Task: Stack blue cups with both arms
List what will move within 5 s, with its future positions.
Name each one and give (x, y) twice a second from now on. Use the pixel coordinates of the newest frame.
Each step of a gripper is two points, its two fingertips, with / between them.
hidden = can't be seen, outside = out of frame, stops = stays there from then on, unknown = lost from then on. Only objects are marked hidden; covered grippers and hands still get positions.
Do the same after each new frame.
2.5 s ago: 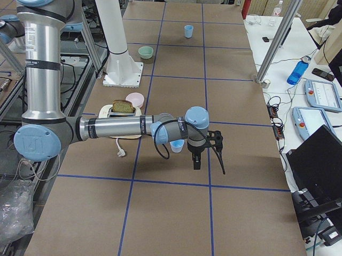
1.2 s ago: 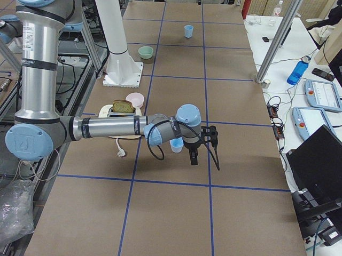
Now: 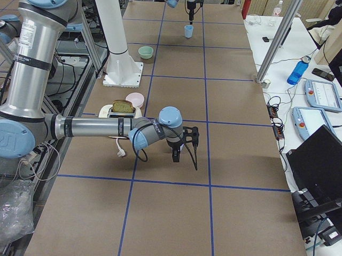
light blue cup: (189, 31) (189, 31) (189, 31) (189, 31) (189, 31) (189, 31) (190, 30) (191, 29) (190, 33) (188, 37) (187, 40)
robot's left gripper: (192, 19)/(191, 24) (191, 22)/(190, 26) (190, 23)/(189, 27) (190, 23)/(188, 28) (190, 25)/(188, 28) (189, 27)/(189, 27) (190, 27)/(190, 28) (191, 25)/(191, 25) (189, 29)/(189, 29) (188, 34)/(188, 34) (186, 36)/(186, 36)
robot's right gripper: (178, 142)/(178, 159) (178, 143)/(177, 159) (177, 143)/(177, 159) (173, 144)/(172, 160) (172, 144)/(171, 160) (172, 144)/(171, 160) (171, 144)/(171, 159) (177, 142)/(177, 157) (179, 142)/(179, 157) (175, 145)/(175, 160) (174, 142)/(174, 157)

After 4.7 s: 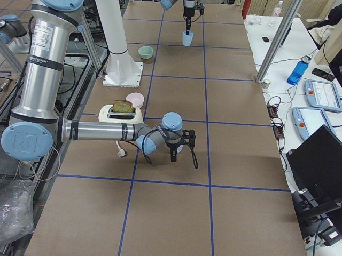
light blue cup: (177, 145) (177, 145) (177, 145) (181, 141) (198, 124) (213, 109) (215, 106) (216, 105) (216, 104) (208, 87) (200, 71)
light blue cup: (188, 38) (186, 41) (185, 43) (184, 48) (183, 58) (182, 68) (183, 69) stops
robot's left gripper: (187, 34)/(187, 35) (185, 36)/(185, 36) (185, 37)/(185, 37) (183, 44)/(183, 44) (181, 55)/(181, 55) (182, 63)/(182, 63) (182, 66)/(182, 66) (183, 66)/(183, 66) (182, 65)/(183, 67) (187, 44)/(187, 49) (200, 17)/(197, 21)
robot's right gripper: (174, 144)/(174, 159) (175, 142)/(175, 157) (177, 144)/(177, 156) (179, 146)/(179, 147) (195, 133)/(195, 133) (212, 114)/(212, 114) (216, 107)/(216, 107) (216, 107)/(216, 107) (216, 107)/(216, 107) (215, 89)/(215, 89) (201, 67)/(201, 68)

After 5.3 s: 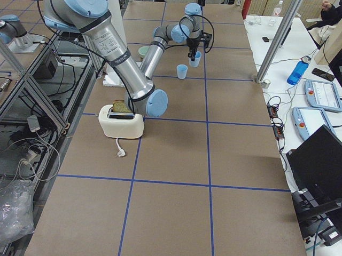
light blue cup: (195, 59) (192, 57) (186, 59) (183, 61) (183, 62) (182, 63) (182, 66) (182, 70) stops
robot's left gripper: (203, 7)/(200, 11) (202, 4)/(199, 8) (202, 3)/(199, 7) (202, 3)/(199, 7) (202, 3)/(199, 7) (202, 3)/(199, 7) (202, 3)/(199, 8) (202, 3)/(199, 7) (202, 3)/(199, 7) outside/(200, 2) outside
robot's right gripper: (194, 61)/(194, 62) (190, 58)/(190, 59) (185, 60)/(184, 60) (182, 62)/(182, 63) (181, 64)/(181, 64) (181, 64)/(181, 65) (181, 65)/(181, 65) (185, 61)/(183, 67) (202, 61)/(200, 72) (213, 92)/(214, 105) (207, 130)/(209, 146)

